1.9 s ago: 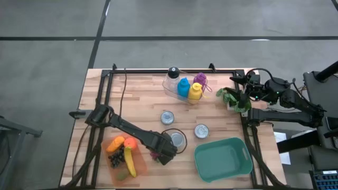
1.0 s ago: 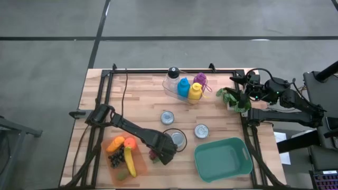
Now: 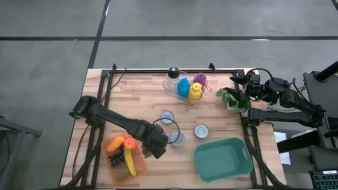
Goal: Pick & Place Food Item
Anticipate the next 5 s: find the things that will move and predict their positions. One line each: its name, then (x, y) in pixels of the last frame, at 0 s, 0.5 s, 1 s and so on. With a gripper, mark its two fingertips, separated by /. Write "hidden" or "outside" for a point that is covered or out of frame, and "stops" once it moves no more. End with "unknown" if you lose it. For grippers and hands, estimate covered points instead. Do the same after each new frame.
purple grape bunch: (149, 148) (143, 151) (138, 157) (134, 163) (133, 165) (132, 166) stops
robot's left gripper: (151, 143)/(154, 146) (140, 146)/(144, 150) (134, 155)/(138, 160) (131, 164)/(135, 168) (129, 165)/(133, 168) (129, 166)/(133, 170) (127, 163)/(135, 171) (126, 159)/(134, 167) (133, 150)/(140, 158) (145, 136)/(152, 143) (153, 116)/(162, 121)

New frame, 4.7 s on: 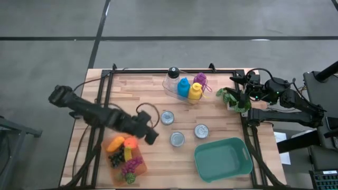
robot's left gripper: (150, 129)/(158, 135) (154, 110)/(162, 114) (153, 104)/(160, 109) (156, 105)/(164, 109) (164, 102)/(171, 106) (164, 103)/(171, 104) (164, 103)/(171, 104) (164, 103)/(171, 104) (164, 103)/(171, 104) (164, 103)/(171, 104) (161, 105)/(169, 106)
robot's right gripper: (226, 88)/(229, 79) (226, 88)/(229, 79) (226, 88)/(229, 79) (226, 88)/(229, 79) (226, 88)/(229, 79) (226, 88)/(229, 79) (226, 88)/(229, 79) (226, 87)/(226, 78) (210, 82)/(215, 77) (204, 93)/(207, 89) (196, 103)/(198, 98)

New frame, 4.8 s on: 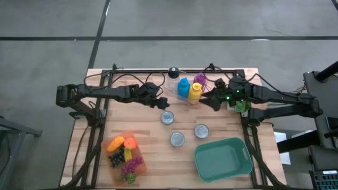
robot's left gripper: (162, 104)/(169, 105) (161, 106)/(168, 108) (162, 109)/(167, 110) (163, 113)/(166, 114) (163, 114)/(164, 115) stops
robot's right gripper: (200, 100)/(202, 95) (190, 108)/(192, 102) (185, 113)/(188, 108) (181, 114)/(184, 109) (177, 116)/(181, 111) (176, 115)/(179, 110) (174, 118)/(178, 114) (173, 120)/(177, 115) (174, 127)/(176, 118) (174, 121)/(177, 111) (173, 125)/(175, 115)

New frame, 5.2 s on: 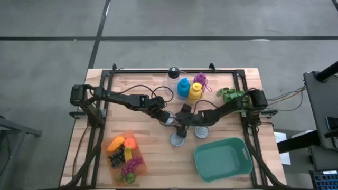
robot's right gripper: (172, 125)/(174, 115) (168, 125)/(171, 115) (167, 123)/(170, 113) (166, 123)/(170, 113) (167, 124)/(170, 114) (167, 124)/(170, 114) (166, 124)/(169, 114) (165, 124)/(168, 114) (164, 123)/(167, 113) stops

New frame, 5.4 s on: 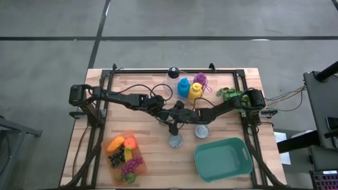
robot's left gripper: (162, 113)/(162, 113) (162, 114)/(162, 114) (161, 115)/(161, 115) (161, 116)/(161, 116) (161, 116)/(161, 116) (159, 107)/(159, 107) (151, 95)/(151, 95) (146, 94)/(146, 94) stops
robot's right gripper: (162, 122)/(165, 111) (163, 121)/(166, 111) (166, 121)/(170, 111) (166, 122)/(171, 115) (165, 124)/(171, 119) (162, 124)/(170, 117) (158, 121)/(168, 117) (155, 122)/(165, 117) (157, 118)/(168, 115) (157, 118)/(168, 116) (158, 120)/(169, 119)

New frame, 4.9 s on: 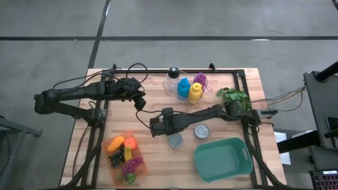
silver tin can: (163, 122) (163, 122) hidden hidden hidden hidden (200, 125) hidden hidden hidden hidden
robot's right gripper: (158, 120)/(168, 119) (157, 122)/(168, 121) (159, 122)/(166, 121) (160, 122)/(164, 121) (159, 119)/(163, 117) (171, 115)/(176, 113) (194, 127)/(199, 126) (215, 153)/(221, 154) (212, 157)/(217, 157) (208, 160)/(213, 160) (207, 162)/(211, 162)

